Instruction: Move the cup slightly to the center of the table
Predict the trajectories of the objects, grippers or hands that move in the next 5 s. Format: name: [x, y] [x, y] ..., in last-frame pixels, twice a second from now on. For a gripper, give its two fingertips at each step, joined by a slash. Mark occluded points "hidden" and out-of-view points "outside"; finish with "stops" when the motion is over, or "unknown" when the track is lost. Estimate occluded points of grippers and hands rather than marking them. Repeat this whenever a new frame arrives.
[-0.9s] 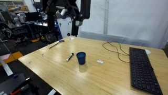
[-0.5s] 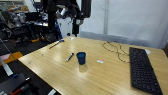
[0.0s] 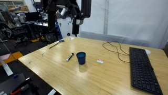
gripper: [75, 34]/[53, 28] [77, 34]/[54, 29] [89, 39]/[70, 37] [89, 39]/[74, 37] [89, 40]/[74, 38] [91, 44]/[78, 42] [88, 53]/[77, 50] [91, 56]/[81, 52] [90, 59]/[81, 55] [90, 61]/[85, 58] [87, 59]/[87, 58]

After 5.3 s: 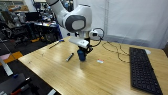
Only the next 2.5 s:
blue plastic cup: [82, 55] [80, 50] [81, 47] [79, 49] stops
gripper: [85, 56]/[85, 56] [84, 51]/[83, 51] [85, 48]/[85, 48] [83, 50]/[82, 50] [84, 50]/[81, 49] [86, 48]/[79, 47]

